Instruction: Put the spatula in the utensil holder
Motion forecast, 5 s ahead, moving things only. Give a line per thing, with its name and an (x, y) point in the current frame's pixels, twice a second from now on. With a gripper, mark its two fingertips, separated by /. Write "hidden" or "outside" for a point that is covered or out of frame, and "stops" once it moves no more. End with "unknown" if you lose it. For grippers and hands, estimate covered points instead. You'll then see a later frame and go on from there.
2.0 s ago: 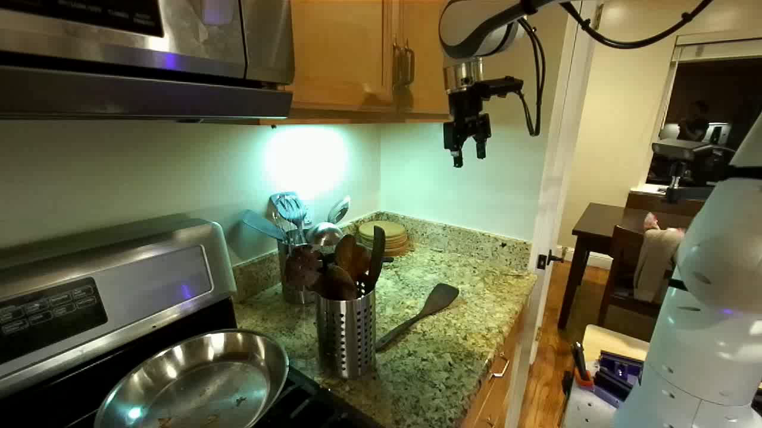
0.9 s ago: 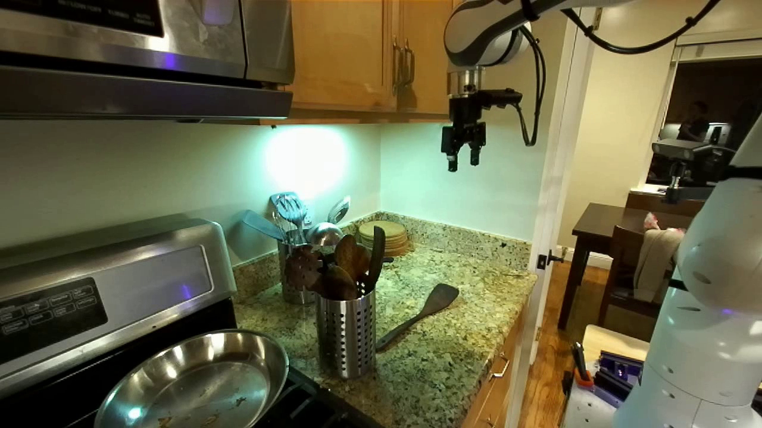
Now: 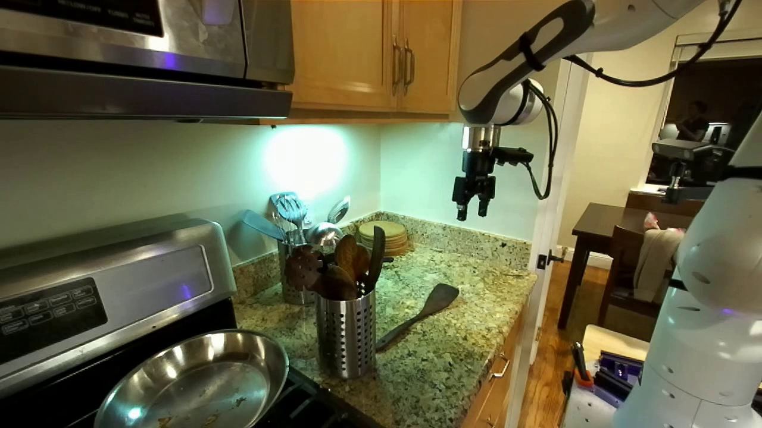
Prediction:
black two-finger gripper: (462, 220)/(482, 216) (461, 222)/(481, 219) (451, 240)/(473, 239) (451, 255)/(470, 253) (450, 259)/(469, 257) (444, 270)/(463, 270) (438, 279)/(456, 281) (433, 287)/(451, 289) stops

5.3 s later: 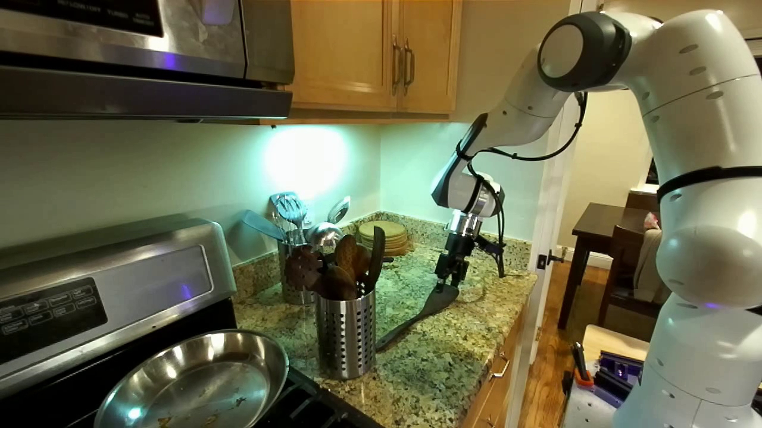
dark wooden spatula: (421, 314) (421, 316) (421, 317) (421, 314) (425, 290) (428, 267) (430, 239) (432, 226) (432, 225) (433, 219) (439, 193)
black two-finger gripper: (438, 290)/(452, 291) (439, 291)/(450, 292) (441, 291)/(448, 292) (442, 286)/(447, 287) (444, 260)/(449, 262) (447, 234)/(451, 237) (448, 207)/(452, 210) (448, 195)/(451, 197) (448, 194)/(451, 196) (448, 188)/(451, 191) (457, 159)/(461, 161)

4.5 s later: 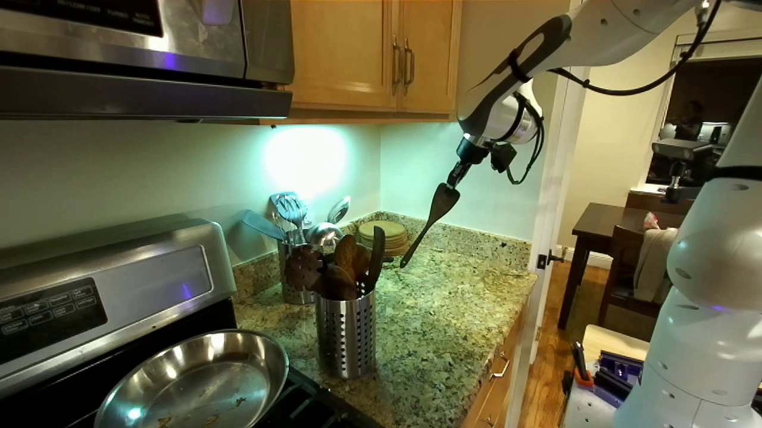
dark wooden spatula: (433, 219) (439, 191) (451, 178) (451, 177) (446, 181) (447, 178) (446, 165) (420, 135) (395, 123) (380, 125) (375, 144)
black two-finger gripper: (448, 188)/(451, 190) (458, 157)/(461, 159) (469, 142)/(472, 144) (467, 140)/(471, 142) (462, 142)/(466, 144) (461, 133)/(466, 135) (458, 112)/(463, 114) (436, 76)/(440, 79) (415, 61)/(419, 63) (399, 60)/(404, 62) (391, 76)/(395, 79)

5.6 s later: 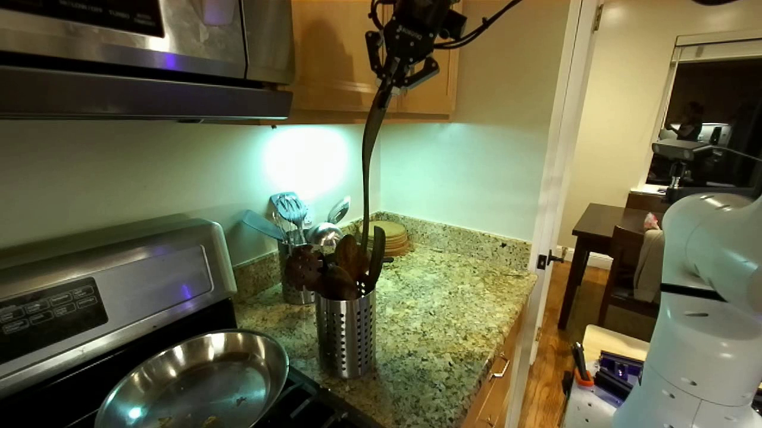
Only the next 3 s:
dark wooden spatula: (369, 166) (357, 187) (361, 209) (363, 237) (359, 266) (356, 277) (354, 285)
black two-finger gripper: (380, 96)/(385, 99) (372, 111)/(377, 113) (376, 136)/(380, 138) (373, 168)/(378, 170) (364, 200)/(370, 203) (358, 199)/(377, 208) (352, 193)/(387, 209)

